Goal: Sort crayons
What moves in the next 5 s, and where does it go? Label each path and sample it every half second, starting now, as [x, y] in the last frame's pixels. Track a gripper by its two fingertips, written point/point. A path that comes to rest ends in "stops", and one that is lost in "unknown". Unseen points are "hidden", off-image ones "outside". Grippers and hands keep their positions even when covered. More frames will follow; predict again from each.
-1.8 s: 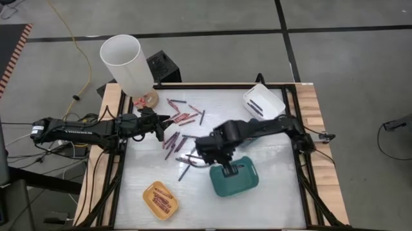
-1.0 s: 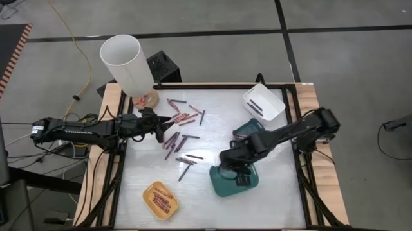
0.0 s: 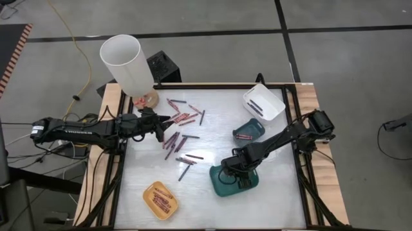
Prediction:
robot's right gripper: [237, 175]/[236, 174] [237, 176]/[236, 173] [222, 149]/[222, 146] [206, 115]/[207, 111] [199, 116]/[202, 110] [200, 118]/[205, 113] [201, 117]/[206, 113] [205, 121]/[207, 119] [206, 123]/[206, 123] [222, 103]/[222, 103] [254, 95]/[254, 95]

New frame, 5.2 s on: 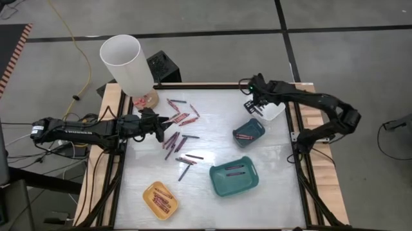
robot's right gripper: [257, 99]/[257, 99] [261, 102]/[261, 102] [258, 106]/[259, 105] [256, 101]/[260, 99] [233, 91]/[237, 88] [205, 102]/[208, 99] [194, 109]/[199, 102] [193, 111]/[198, 105] [194, 112]/[199, 107] [195, 116]/[198, 112] [197, 115]/[197, 115]

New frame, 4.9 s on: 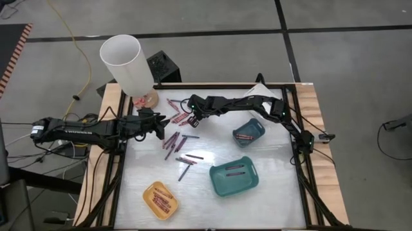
robot's right gripper: [197, 115]/[197, 114] [200, 107]/[200, 107] [242, 110]/[242, 110] [251, 125]/[251, 125] [252, 130]/[252, 130] [250, 130]/[250, 130] [250, 133]/[250, 132] [250, 134]/[250, 131] [242, 127]/[242, 124] [214, 122]/[214, 118] [193, 137]/[192, 128]

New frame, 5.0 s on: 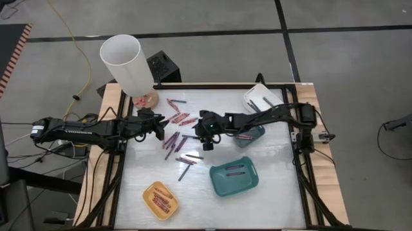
blue crayon: [191, 137] [191, 137] [192, 135] [194, 133] [207, 115] [220, 98] hidden hidden hidden hidden [267, 103]
robot's right gripper: [193, 137]/[192, 128] [189, 142]/[189, 133] [193, 138]/[193, 135] [194, 136]/[194, 136] [201, 120]/[201, 120] [240, 91]/[240, 90] [255, 99]/[255, 99] [261, 102]/[261, 102] [263, 102]/[264, 101] [261, 101]/[263, 100] [233, 97]/[234, 96]

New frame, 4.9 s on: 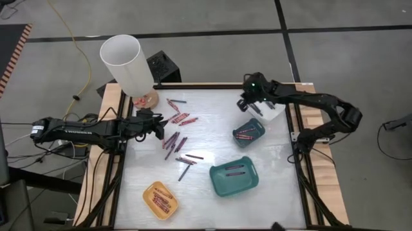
red crayon: [190, 121] [190, 121] [190, 121] [190, 121] [189, 121] [187, 123] [187, 130] stops
magenta crayon: [187, 123] [187, 123] [187, 123] [187, 123] [187, 123] [187, 124] [186, 132] stops
robot's right gripper: [240, 96]/[242, 95] [207, 110]/[208, 103] [196, 119]/[196, 111] [193, 120]/[193, 112] [190, 123]/[190, 115] [188, 132]/[188, 124] [184, 134]/[184, 126] [185, 132]/[186, 124] [185, 131]/[186, 124] [186, 133]/[187, 126] [189, 129]/[189, 128]

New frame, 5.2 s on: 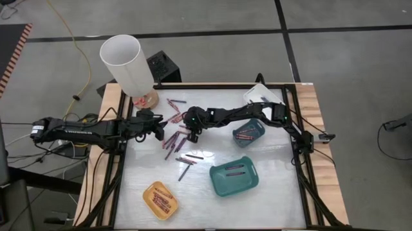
red crayon: [187, 128] [199, 112] [225, 117] [223, 130] [189, 147] [169, 174] [157, 196] [156, 194] [156, 192] stops
robot's right gripper: [188, 129]/[188, 128] [198, 111]/[198, 111] [228, 112]/[228, 112] [230, 131]/[230, 130] [189, 146]/[189, 146] [164, 186]/[164, 186] [161, 200]/[160, 200] [160, 196]/[160, 196] [158, 192]/[158, 192] [155, 189]/[154, 189] [154, 190]/[154, 190]

